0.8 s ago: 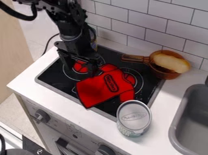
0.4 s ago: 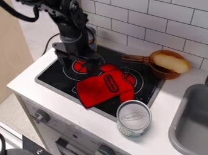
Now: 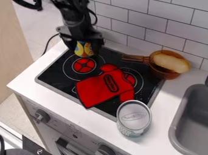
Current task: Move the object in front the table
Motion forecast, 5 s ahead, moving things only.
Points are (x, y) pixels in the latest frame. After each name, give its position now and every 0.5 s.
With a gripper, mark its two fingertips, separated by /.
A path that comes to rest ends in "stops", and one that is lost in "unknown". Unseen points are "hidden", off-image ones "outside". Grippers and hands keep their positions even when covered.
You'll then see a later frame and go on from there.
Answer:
yellow pineapple slices can: (84, 42) (84, 42) (84, 42) (84, 42) (84, 42) (84, 43) (82, 49) (79, 55) (74, 60) (69, 66) (66, 69)
black robot gripper: (73, 51)/(96, 56) (65, 28)/(88, 29) (67, 22)/(89, 23) (69, 21)/(91, 22) (72, 25)/(93, 26) (74, 28)/(95, 30) (73, 36)/(95, 39) (71, 43)/(93, 46) (68, 48)/(89, 52) (65, 53)/(85, 57) (63, 53)/(83, 57)

